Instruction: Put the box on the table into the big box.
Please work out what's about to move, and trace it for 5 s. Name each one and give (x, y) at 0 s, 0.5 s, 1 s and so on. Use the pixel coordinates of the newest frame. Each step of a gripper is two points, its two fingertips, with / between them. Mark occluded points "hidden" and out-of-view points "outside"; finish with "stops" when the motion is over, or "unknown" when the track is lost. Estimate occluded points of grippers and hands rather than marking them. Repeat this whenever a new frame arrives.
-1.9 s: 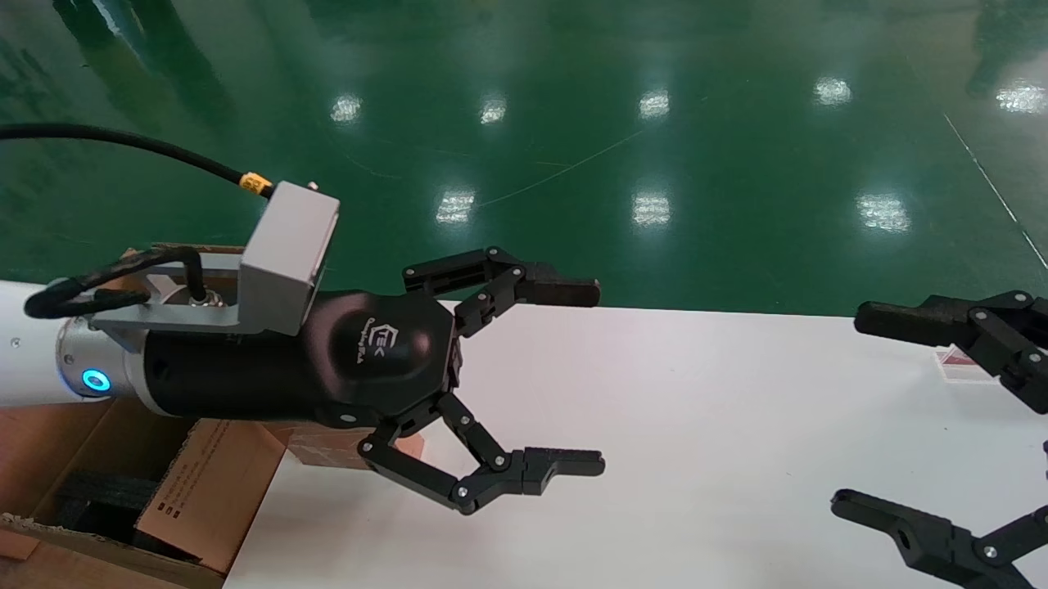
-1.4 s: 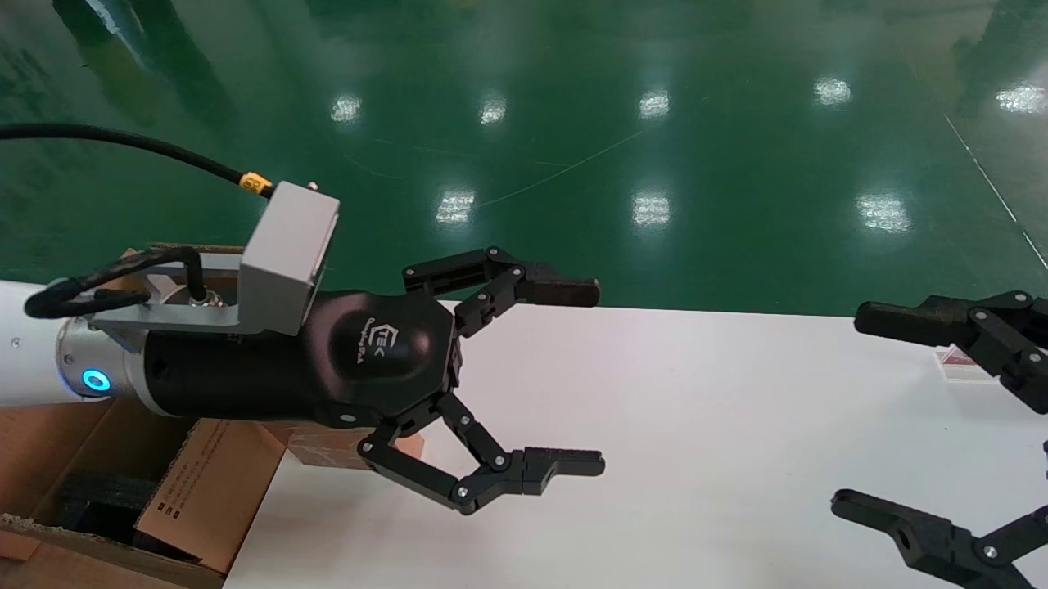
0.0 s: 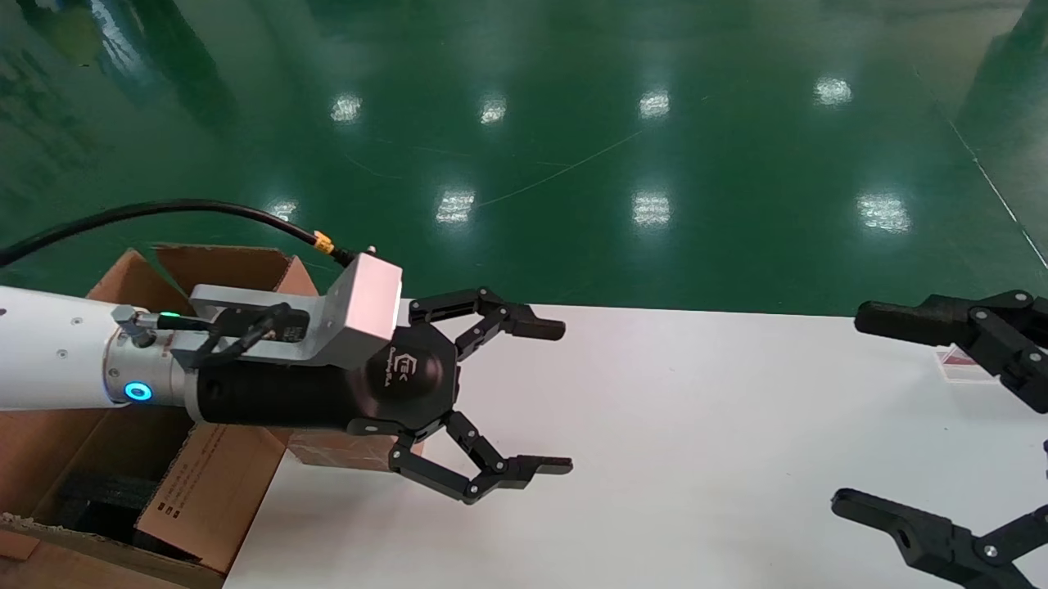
small brown cardboard box: (341, 407) (341, 407) (341, 407) (341, 407) (341, 407) (341, 407) (327, 401) (317, 278) (201, 223) (98, 291) (111, 357)
left gripper: (563, 330)/(571, 465) (456, 322)/(466, 436) (349, 314)/(360, 407) (317, 331)/(325, 417) (316, 331)/(322, 414) (321, 337)/(326, 409) (324, 344)/(334, 391) (294, 220)/(313, 252) (167, 164)/(188, 186) (66, 231)/(85, 247) (95, 300)/(114, 315)
right gripper: (856, 317)/(833, 502) (856, 317)/(833, 502) (856, 317)/(833, 502) (856, 317)/(833, 502) (855, 317)/(832, 500) (842, 326)/(820, 481) (819, 352)/(804, 435) (813, 376)/(808, 408) (811, 386)/(809, 398) stops

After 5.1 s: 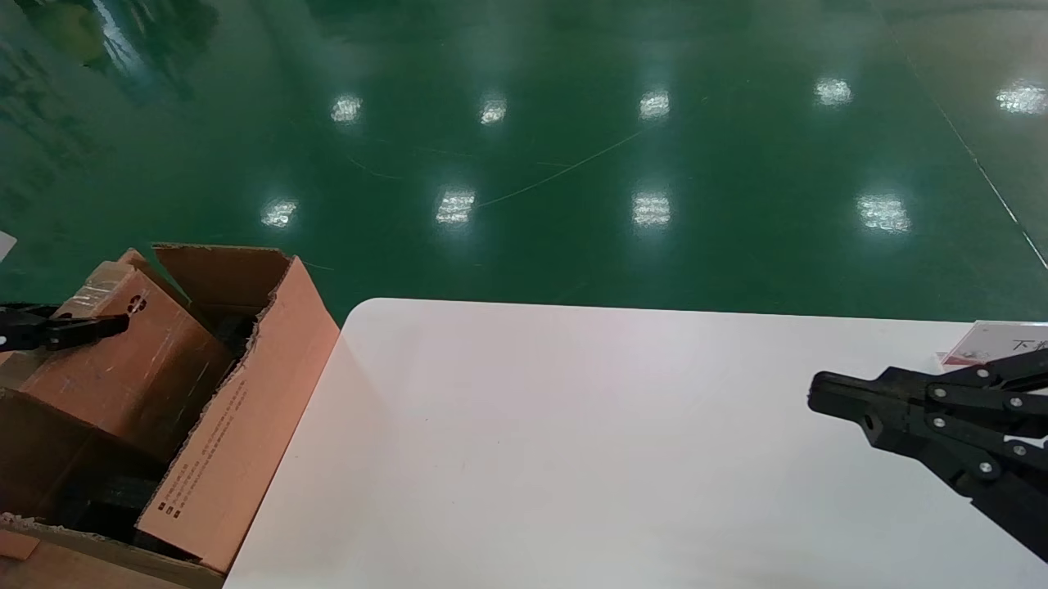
small brown cardboard box: (121, 363) (82, 380) (85, 388) (104, 400) (111, 409) (119, 417) (143, 422) (166, 427) stops
left gripper: (110, 308)/(129, 322) (70, 326)/(88, 339) (75, 335)/(93, 349) (101, 353)/(121, 366) (111, 364)/(130, 377) (111, 370)/(134, 384) (90, 365)/(134, 379) (70, 359)/(134, 375) (125, 298)/(191, 321) (229, 201)/(285, 236) (306, 187)/(355, 235)
right gripper: (811, 386)/(809, 398) (811, 386)/(809, 398) (811, 386)/(809, 398) (811, 386)/(809, 398) (811, 386)/(809, 398) (812, 382)/(809, 403) (820, 362)/(810, 428) (829, 342)/(812, 453) (841, 328)/(820, 478) (856, 317)/(833, 502) (856, 317)/(833, 502)

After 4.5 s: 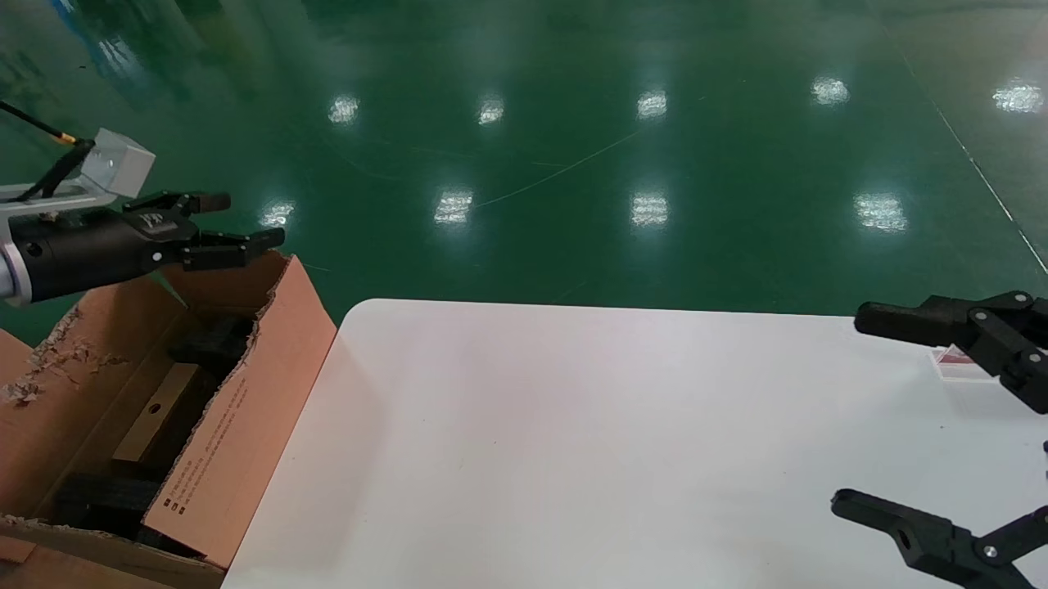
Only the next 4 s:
left gripper: (229, 201)/(285, 236) (306, 187)/(355, 235) (383, 173)/(424, 234) (477, 195)/(508, 285) (573, 267)/(585, 416) (608, 306)/(610, 488) (601, 295)/(605, 468) (598, 291)/(603, 461) (598, 291)/(603, 460)

